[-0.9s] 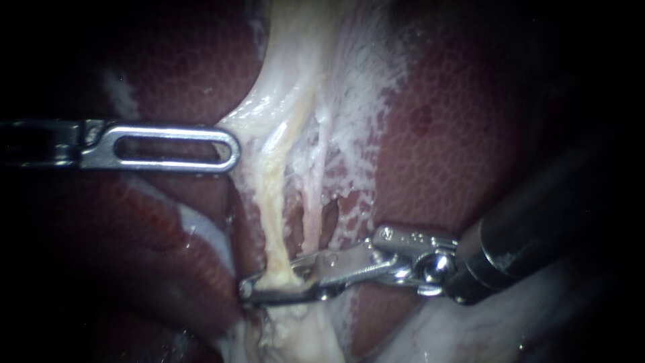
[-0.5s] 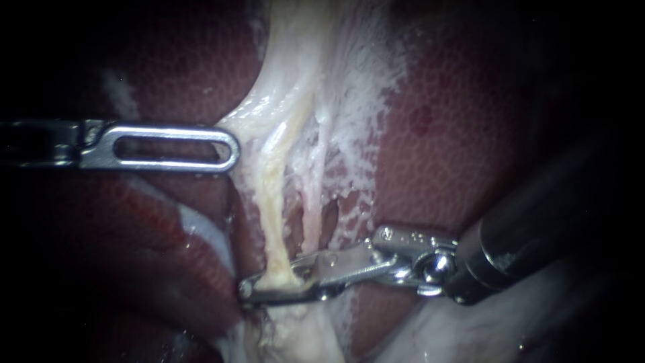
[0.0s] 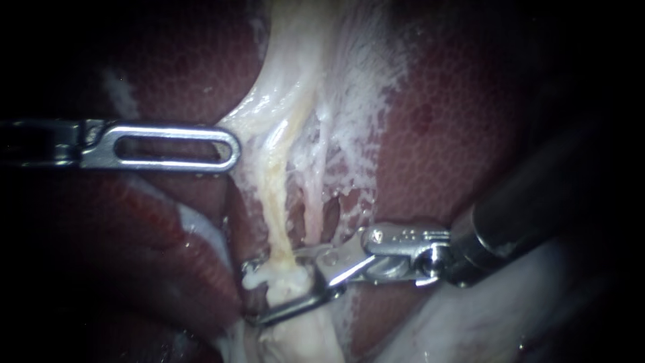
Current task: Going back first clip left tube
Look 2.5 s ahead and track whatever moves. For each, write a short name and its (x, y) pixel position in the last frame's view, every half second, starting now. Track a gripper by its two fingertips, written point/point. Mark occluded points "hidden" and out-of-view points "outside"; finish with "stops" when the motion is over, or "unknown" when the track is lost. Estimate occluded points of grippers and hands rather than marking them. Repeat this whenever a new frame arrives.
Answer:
white surgical clip: (274, 274) (276, 275) (278, 277) (281, 277) (284, 277) (288, 277)
left gripper: (239, 151)/(233, 153) (240, 152)/(234, 154) (240, 154)/(234, 156) (244, 156)/(238, 158) (253, 160)/(247, 162) (261, 165)/(255, 166)
right gripper: (246, 265)/(251, 322) (275, 251)/(283, 311) (305, 237)/(315, 300) (335, 219)/(346, 286) (367, 196)/(377, 267) (399, 174)/(408, 248)

